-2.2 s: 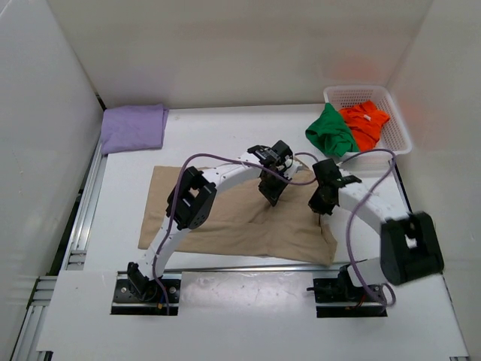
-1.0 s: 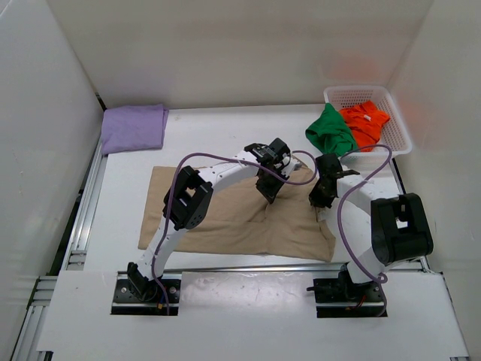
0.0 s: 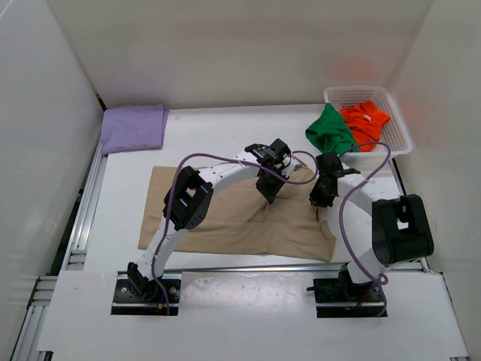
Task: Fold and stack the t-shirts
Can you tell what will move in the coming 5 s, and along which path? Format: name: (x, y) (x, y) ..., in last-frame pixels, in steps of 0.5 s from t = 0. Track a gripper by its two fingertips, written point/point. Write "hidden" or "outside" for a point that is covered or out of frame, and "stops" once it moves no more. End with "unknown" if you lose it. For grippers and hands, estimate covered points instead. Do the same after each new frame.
robot's left gripper: (271, 202)/(271, 202) (271, 200)/(271, 200) (266, 194)/(273, 200) (173, 167)/(191, 171) (126, 232)/(147, 230) (139, 242)/(139, 242) (115, 212)/(140, 206) (127, 182)/(149, 176) (134, 180)/(152, 174) (141, 179)/(151, 176) (148, 180)/(148, 180)
robot's right gripper: (313, 202)/(316, 203) (318, 192)/(318, 192) (313, 194)/(319, 197) (310, 199)/(320, 202) (314, 246)/(321, 250) (317, 245)/(323, 250) (301, 202)/(316, 208) (267, 136)/(282, 138) (262, 149)/(274, 151) (265, 157)/(276, 158) (272, 158)/(272, 158)

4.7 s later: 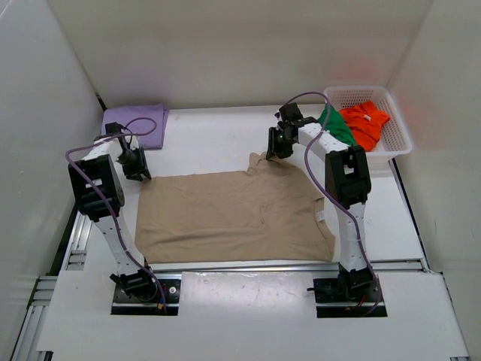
tan t-shirt: (235, 216) (236, 216) (236, 222) (236, 227) stops
robot's left gripper: (144, 180)/(151, 178) (147, 182)/(147, 182) (134, 177)/(134, 177) (141, 202)/(141, 202) (140, 210)/(142, 210) (136, 221)/(144, 219) (204, 178)/(218, 183) (270, 193)/(280, 201) (274, 201)/(277, 203) stops
robot's right gripper: (267, 158)/(274, 158) (274, 159)/(274, 159) (298, 169)/(298, 169) (307, 199)/(307, 199) (307, 208)/(307, 208) (307, 213)/(307, 213) (306, 216)/(307, 217) (308, 222)/(308, 223) (310, 221)/(313, 224) (310, 215)/(316, 218) (314, 211)/(314, 211)

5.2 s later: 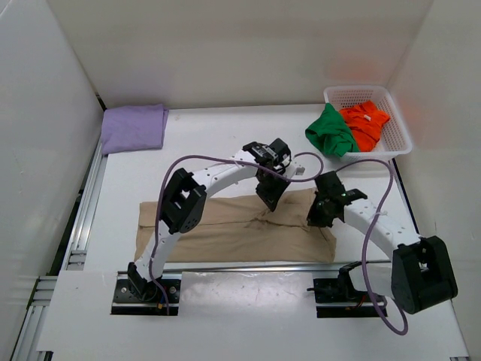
robot's left gripper: (274, 210)/(274, 210) (264, 233)/(269, 236) (260, 238)/(269, 243) (226, 202)/(237, 203) (197, 214)/(209, 218) (196, 214)/(209, 218) (196, 214)/(209, 218) (195, 214)/(208, 218) (193, 213)/(206, 217) (175, 198)/(190, 201) (132, 225)/(148, 221)
robot's right gripper: (309, 223)/(309, 223) (312, 237)/(312, 237) (305, 213)/(306, 214) (291, 206)/(291, 206) (287, 223)/(287, 223) (291, 241)/(291, 241) (293, 233)/(293, 233) (285, 235)/(285, 235) (288, 243)/(288, 243) (300, 206)/(300, 206) (290, 189)/(290, 189)

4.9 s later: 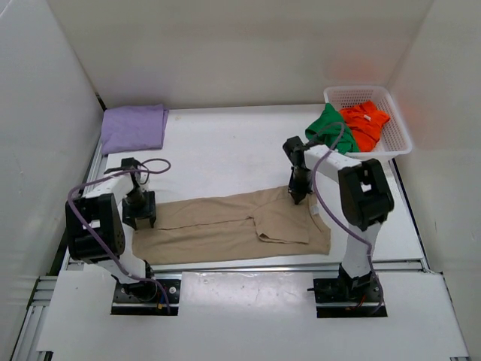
tan t-shirt: (234, 226) (223, 203) (216, 189) (218, 185) (221, 173) (222, 172) (222, 172) (223, 173) (238, 180) (241, 182) (241, 183)
robot's left gripper: (136, 227)/(152, 225) (127, 221)/(144, 215) (130, 221)/(146, 214) (124, 209)/(140, 202) (126, 191)/(144, 185) (90, 183)/(120, 175) (99, 196)/(129, 189) (97, 205)/(129, 198) (130, 194)/(151, 190) (192, 212)/(209, 223) (203, 238)/(218, 247)
robot's right gripper: (297, 202)/(297, 202) (268, 128)/(268, 128) (275, 140)/(275, 140) (264, 147)/(264, 147) (269, 122)/(272, 126) (273, 158)/(289, 163) (241, 229)/(253, 234) (224, 236)/(225, 237) (266, 243)/(266, 243) (275, 245)/(285, 250) (277, 248)/(287, 253)

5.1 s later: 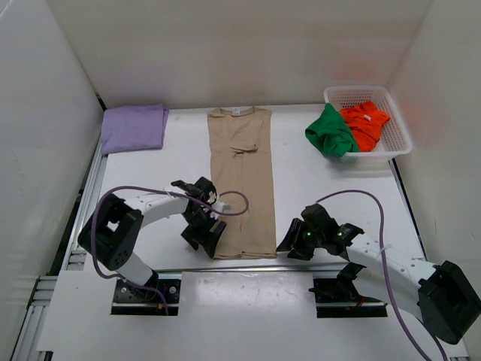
tan t-shirt: (241, 183) (241, 183) (241, 180) (240, 171) (239, 156) (238, 154) (238, 153) (238, 153) (238, 154) (233, 170) (233, 190)
robot's left gripper: (199, 249)/(213, 256) (211, 253)/(223, 256) (220, 253)/(220, 253) (224, 211)/(224, 211) (215, 166)/(215, 166) (209, 160)/(217, 160) (190, 169)/(204, 170) (201, 189)/(214, 189) (210, 192)/(210, 192) (197, 205)/(197, 205) (191, 199)/(191, 199)
robot's right gripper: (277, 249)/(287, 254) (274, 249)/(284, 254) (273, 252)/(273, 252) (267, 194)/(267, 194) (263, 155)/(263, 155) (265, 155)/(271, 158) (268, 170)/(278, 176) (256, 196)/(267, 201) (262, 197)/(262, 197) (266, 204)/(266, 204) (271, 213)/(271, 213)

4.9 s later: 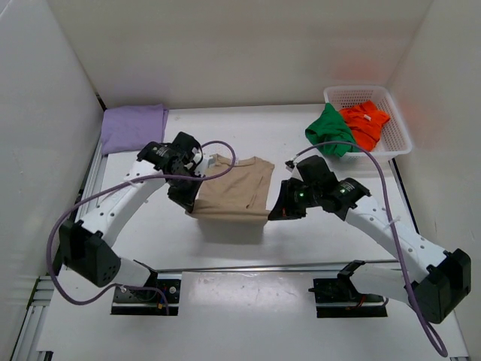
tan t-shirt: (233, 190) (233, 192) (234, 191) (235, 189) (235, 189) (235, 189) (233, 188) (229, 184) (227, 185) (225, 184) (223, 183)
robot's left gripper: (191, 210)/(191, 210) (196, 179)/(196, 179) (205, 169)/(205, 169) (183, 154)/(193, 153) (210, 148)/(224, 152) (214, 156)/(216, 157) (214, 155)/(214, 155) (204, 153)/(204, 153) (181, 152)/(193, 153) (195, 158)/(205, 160) (188, 155)/(201, 158)
robot's right gripper: (269, 217)/(269, 217) (272, 188)/(272, 188) (274, 177)/(274, 177) (276, 150)/(283, 154) (271, 165)/(280, 169) (270, 172)/(274, 174) (268, 168)/(268, 168) (261, 159)/(261, 159) (264, 157)/(266, 158) (248, 163)/(248, 163) (251, 164)/(251, 164)

